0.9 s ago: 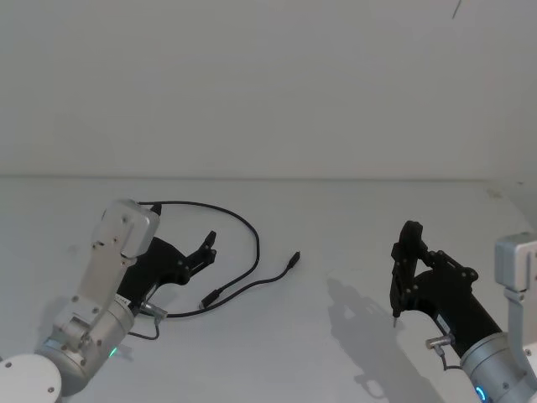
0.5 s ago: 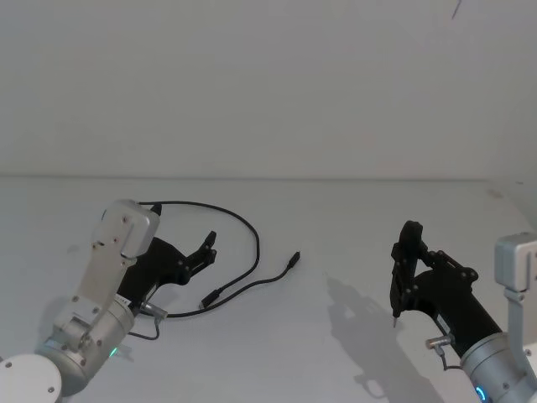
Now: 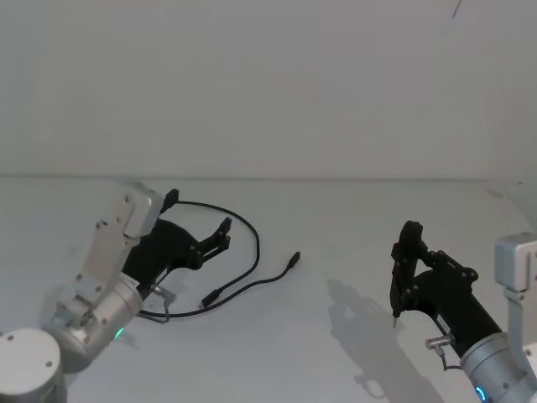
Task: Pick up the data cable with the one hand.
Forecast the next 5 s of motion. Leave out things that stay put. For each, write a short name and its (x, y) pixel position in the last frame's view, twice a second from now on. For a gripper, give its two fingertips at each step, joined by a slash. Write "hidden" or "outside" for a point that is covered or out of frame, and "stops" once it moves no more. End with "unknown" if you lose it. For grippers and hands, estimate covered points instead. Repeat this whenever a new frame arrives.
black data cable: (198, 258) (198, 258) (198, 258) (198, 258) (198, 258) (198, 258) (198, 258) (198, 258) (201, 260) (203, 260) (210, 262)
left gripper: (175, 191)/(229, 219) (210, 203)/(257, 234) (231, 225)/(271, 260) (239, 249)/(275, 285) (240, 262)/(277, 298) (237, 272)/(274, 306) (238, 277)/(271, 307) (244, 282)/(266, 302) (252, 290)/(258, 299) (255, 283)/(259, 289) (261, 279)/(265, 286)

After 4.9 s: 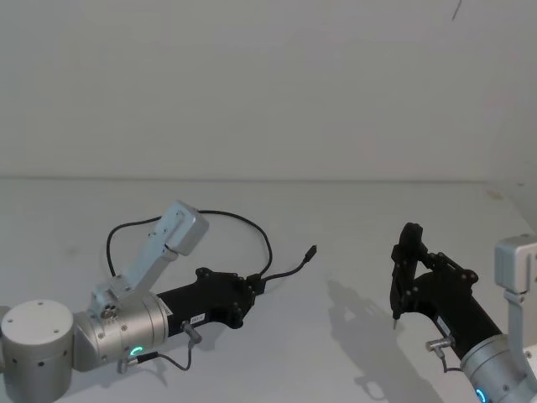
black data cable: (209, 261) (216, 265) (218, 265) (218, 265) (218, 265) (218, 266) stops
black test pen: (404, 270) (404, 270) (387, 247) (375, 224) (372, 205) (368, 202) (359, 208) (354, 206) (350, 202) (346, 205) (345, 203)
left gripper: (260, 278)/(263, 285) (266, 282)/(269, 290) (267, 282)/(270, 290) (268, 281)/(271, 290) (268, 282)/(271, 290) (268, 283)/(271, 292) stops
right gripper: (399, 249)/(415, 242) (399, 249)/(415, 242) (383, 226)/(401, 219) (373, 202)/(390, 196) (370, 183)/(388, 178) (368, 179)/(385, 174) (361, 184)/(377, 179) (356, 183)/(373, 178) (352, 180)/(368, 175) (347, 182)/(364, 177) (347, 180)/(363, 175)

